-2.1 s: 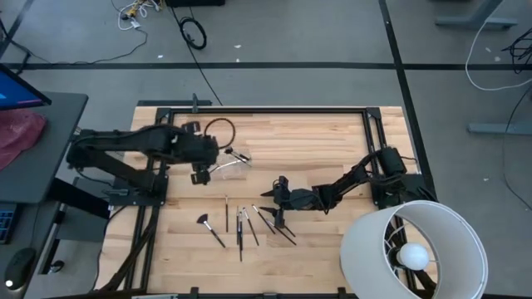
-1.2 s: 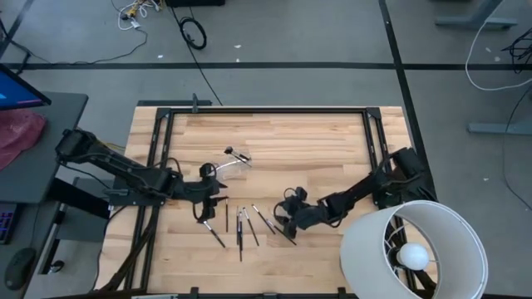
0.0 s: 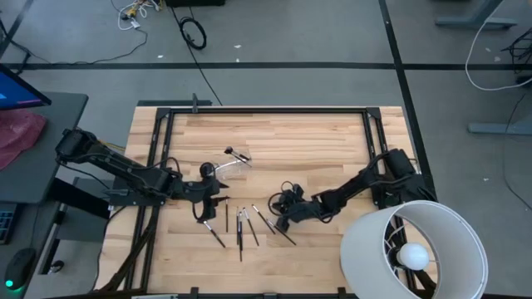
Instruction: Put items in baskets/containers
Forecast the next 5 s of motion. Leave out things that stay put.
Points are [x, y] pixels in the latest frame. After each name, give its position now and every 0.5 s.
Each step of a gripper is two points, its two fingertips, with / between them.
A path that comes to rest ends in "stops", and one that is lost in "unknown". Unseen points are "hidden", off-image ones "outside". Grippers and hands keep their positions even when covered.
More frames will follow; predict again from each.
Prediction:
slender black makeup brush: [281, 222] [277, 210] [273, 207] [268, 214] [268, 216] [266, 219] [263, 222] [263, 223] [262, 223] [263, 215] [268, 209]
black makeup brush with silver ferrule: [263, 219] [263, 219] [263, 219] [263, 219] [263, 219] [262, 221] [259, 223] [259, 223] [255, 226] stops
robot's left gripper: [230, 187]/[231, 197] [237, 185]/[238, 195] [251, 191]/[250, 200] stops
robot's right gripper: [274, 205]/[275, 204] [266, 194]/[266, 193] [261, 196]/[261, 195] [264, 208]/[265, 202] [268, 215]/[270, 206] [267, 216]/[269, 208] [262, 217]/[265, 208] [264, 224]/[265, 215] [261, 227]/[262, 218] [262, 214]/[265, 206] [266, 209]/[269, 201]

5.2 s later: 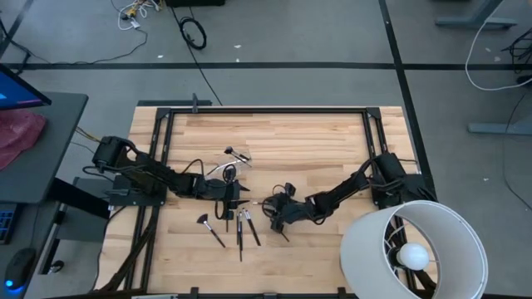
slender black makeup brush: [269, 207] [268, 207] [267, 207] [267, 206] [267, 206] [267, 207] [267, 202] [265, 198] stops
robot's left gripper: [250, 191]/[250, 201] [250, 191]/[250, 201] [249, 191]/[249, 201] [249, 191]/[249, 200] [250, 192]/[250, 202] [253, 193]/[253, 203] [254, 201]/[252, 211] [252, 192]/[251, 201] stops
robot's right gripper: [267, 209]/[270, 201] [268, 209]/[270, 201] [265, 208]/[266, 200] [265, 210]/[266, 202] [275, 212]/[275, 204] [271, 210]/[270, 206] [268, 200]/[268, 199] [268, 200]/[268, 200] [266, 200]/[266, 199] stops

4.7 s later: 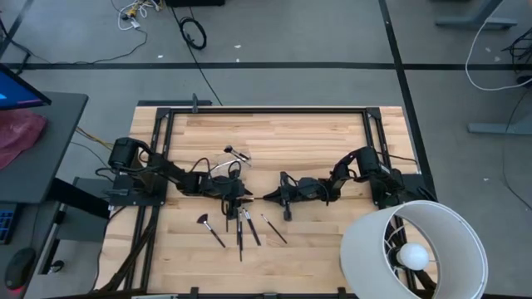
slender black makeup brush: [263, 199] [263, 198] [263, 198] [263, 198] [265, 183] [267, 169] [266, 162] [264, 167] [262, 177] [258, 187] [251, 193]
robot's left gripper: [253, 195]/[253, 201] [254, 196]/[254, 199] [254, 196]/[254, 198] [254, 197]/[254, 197] [245, 193]/[245, 193] [245, 193]/[245, 193] [244, 196]/[244, 197] [244, 200]/[244, 200] [244, 202]/[243, 203] [244, 186]/[244, 192] [247, 187]/[248, 197]
robot's right gripper: [263, 199]/[263, 198] [263, 199]/[263, 198] [263, 198]/[263, 198] [263, 198]/[263, 197] [262, 198]/[262, 195] [262, 174]/[263, 171] [270, 164]/[271, 154] [266, 168]/[266, 160] [263, 174]/[263, 174] [260, 194]/[260, 194] [259, 197]/[258, 196]

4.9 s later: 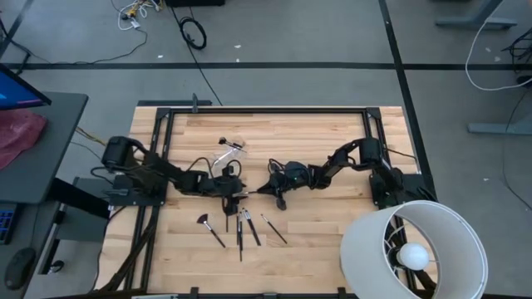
slender black makeup brush: [250, 193] [252, 194] [252, 194] [252, 194] [252, 194] [234, 185] [217, 169] [210, 158] hidden hidden hidden
robot's left gripper: [247, 187]/[248, 197] [247, 192]/[248, 197] [247, 194]/[248, 196] [248, 191]/[248, 197] [248, 194]/[248, 195] [240, 196]/[240, 197] [210, 155]/[210, 156] [200, 158]/[200, 159] [196, 161]/[196, 162] [202, 157]/[202, 164] [211, 154]/[211, 162]
robot's right gripper: [259, 196]/[259, 196] [257, 197]/[257, 197] [256, 196]/[256, 196] [256, 196]/[256, 195] [256, 196]/[256, 195] [259, 197]/[258, 188] [267, 195]/[266, 186] [267, 195]/[267, 186] [267, 195]/[267, 186] [267, 201]/[266, 192] [271, 219]/[273, 210]

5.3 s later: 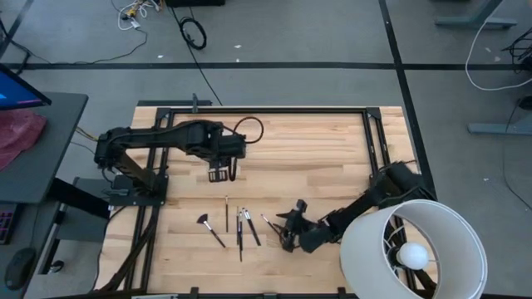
thin black makeup brush: [274, 228] [278, 224] [276, 224] [273, 222] [266, 217] [264, 215] [263, 214] [263, 215] [258, 214] hidden [219, 150]
robot's left gripper: [224, 151]/[225, 158] [224, 151]/[225, 159] [230, 166]/[230, 173] [261, 217]/[259, 224] [262, 214]/[261, 220] [259, 212]/[259, 219] [259, 214]/[258, 218] [258, 215]/[258, 216] [247, 210]/[247, 211] [222, 161]/[222, 162] [202, 146]/[202, 147]
robot's right gripper: [273, 225]/[276, 217] [269, 226]/[272, 218] [270, 220]/[271, 219] [265, 220]/[265, 219] [260, 213]/[260, 213] [258, 212]/[259, 211] [258, 213]/[258, 212] [258, 214]/[258, 211] [258, 220]/[260, 210] stops

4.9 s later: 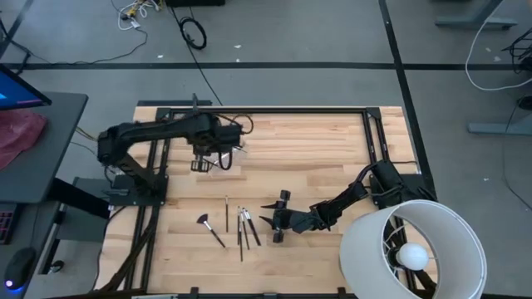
black makeup brush with silver ferrule: [253, 228] [253, 228] [253, 228] [253, 228] [253, 228] [255, 220] [261, 207] hidden hidden hidden [273, 200]
robot's left gripper: [203, 148]/[203, 149] [211, 148]/[210, 150] [207, 146]/[207, 154] [206, 145]/[208, 153] [207, 151]/[208, 159] [207, 151]/[208, 159] [207, 151]/[208, 159] [207, 151]/[208, 159] [208, 151]/[209, 159] [210, 153]/[212, 161] [253, 200]/[254, 208]
robot's right gripper: [259, 216]/[260, 207] [259, 216]/[261, 207] [257, 218]/[259, 209] [249, 220]/[251, 212] [249, 222]/[251, 213] [251, 217]/[253, 209] [251, 210]/[252, 202] [260, 204]/[262, 196] [266, 200]/[270, 194] [264, 203]/[265, 200] [269, 205]/[269, 204]

